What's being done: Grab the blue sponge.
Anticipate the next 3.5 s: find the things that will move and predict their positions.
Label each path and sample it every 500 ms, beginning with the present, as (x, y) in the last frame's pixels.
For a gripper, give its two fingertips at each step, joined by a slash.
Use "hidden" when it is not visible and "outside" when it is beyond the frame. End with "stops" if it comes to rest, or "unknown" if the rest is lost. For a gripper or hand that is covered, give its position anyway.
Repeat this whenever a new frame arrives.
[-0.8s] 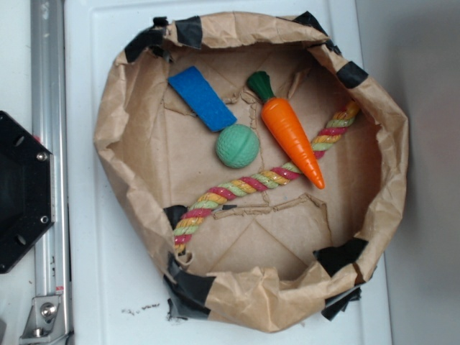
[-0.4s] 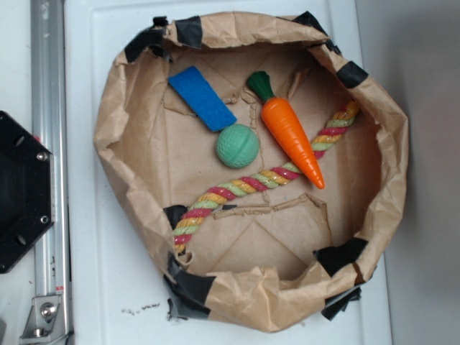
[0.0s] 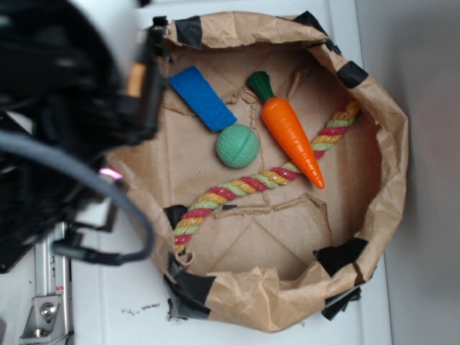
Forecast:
blue sponge: (202, 98) (202, 98) hidden (202, 98) hidden hidden (220, 88) (234, 91)
green ball: (237, 146) (237, 146) (237, 146) (238, 144) (234, 146) (219, 145) (221, 144) (226, 143)
black robot gripper: (144, 129)/(90, 93) (206, 117)/(165, 78) (224, 126)/(188, 80) (226, 121)/(197, 75) (227, 105)/(203, 70) (227, 101)/(211, 78) (225, 100)/(214, 76) (235, 107)/(227, 76)

